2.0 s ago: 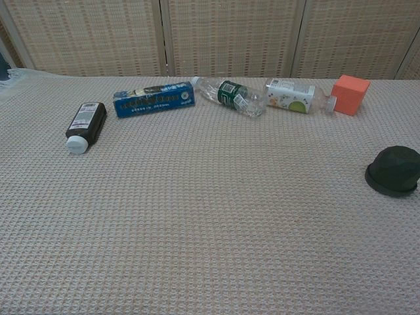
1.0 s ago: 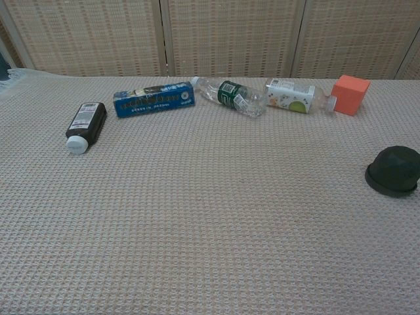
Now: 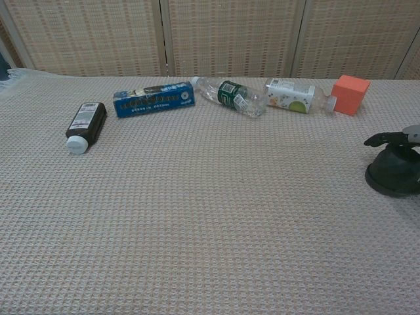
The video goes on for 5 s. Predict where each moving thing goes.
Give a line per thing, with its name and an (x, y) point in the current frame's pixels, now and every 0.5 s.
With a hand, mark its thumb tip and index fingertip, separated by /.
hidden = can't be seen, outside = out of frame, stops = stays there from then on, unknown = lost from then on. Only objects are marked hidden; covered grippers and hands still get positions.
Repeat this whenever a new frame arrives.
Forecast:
black dice cup: (396, 168) (396, 168) (396, 168) (396, 168) (398, 168) (398, 155) (393, 131) (408, 126) (416, 131) (405, 94) (419, 125)
black round dice cup base: (391, 178) (391, 178) (391, 178) (391, 178) (395, 178) (394, 166) (388, 142) (404, 138) (415, 143) (398, 104) (416, 136)
right robot hand: (415, 192)/(364, 144) (410, 188)/(360, 144) (413, 180)/(361, 138) (408, 181)/(360, 149) (406, 179)/(367, 159) (404, 166)/(372, 150) (401, 144)/(369, 122) (416, 140)/(387, 118) (418, 146)/(402, 126) (414, 108)/(383, 81) (419, 139)/(400, 118)

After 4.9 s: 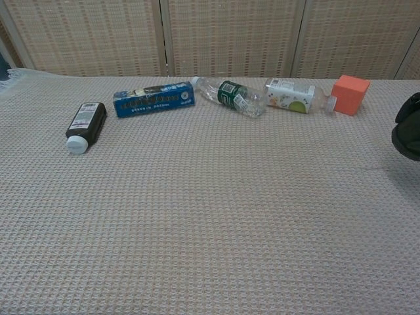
black dice cup: (419, 129) (419, 108) (411, 130) (415, 124) (419, 122) (419, 150) (418, 177) (419, 186) (419, 191) stops
black round dice cup base: (415, 140) (419, 120) (406, 141) (412, 135) (419, 134) (416, 162) (413, 189) (418, 198) (419, 203) stops
right robot hand: (419, 143)/(396, 122) (419, 123)/(417, 100) (419, 144)/(391, 121) (419, 138)/(398, 116) (419, 137)/(406, 115) (419, 163)/(396, 143) (419, 188)/(389, 171) (419, 197)/(391, 182) (419, 201)/(383, 169) (419, 192)/(388, 151) (419, 184)/(394, 140)

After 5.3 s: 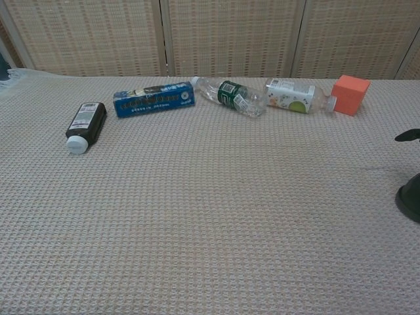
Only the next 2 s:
black dice cup: (419, 194) (419, 186) (419, 180) hidden hidden
right robot hand: (419, 185)/(395, 139) (419, 185)/(406, 152) (419, 184)/(413, 158) outside outside

